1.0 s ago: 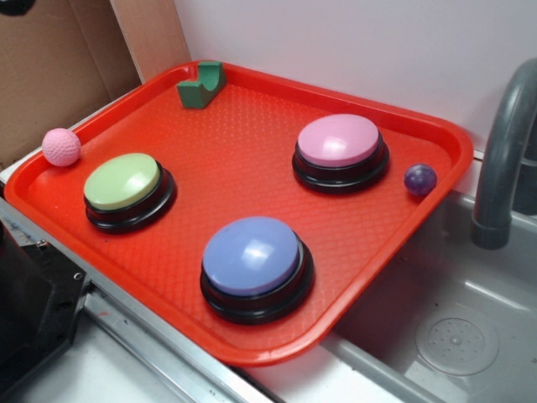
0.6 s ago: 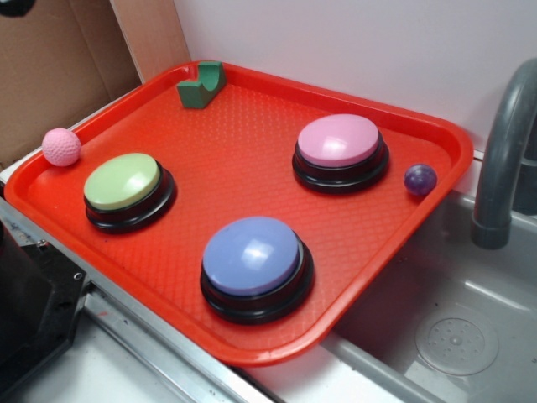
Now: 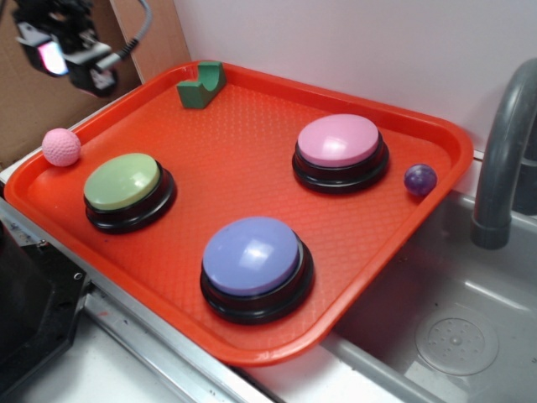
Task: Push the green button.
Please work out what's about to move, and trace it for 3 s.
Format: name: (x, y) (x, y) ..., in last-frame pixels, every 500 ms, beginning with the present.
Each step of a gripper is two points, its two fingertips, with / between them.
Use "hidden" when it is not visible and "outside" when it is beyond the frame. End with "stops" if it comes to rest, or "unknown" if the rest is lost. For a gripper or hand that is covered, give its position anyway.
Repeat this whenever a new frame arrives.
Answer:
robot's right gripper: (71, 80)/(109, 96) (127, 163)/(171, 181) (105, 170)/(145, 193) (95, 150)/(134, 175) (76, 114)/(115, 137) (65, 99)/(104, 118) (55, 76)/(95, 94)

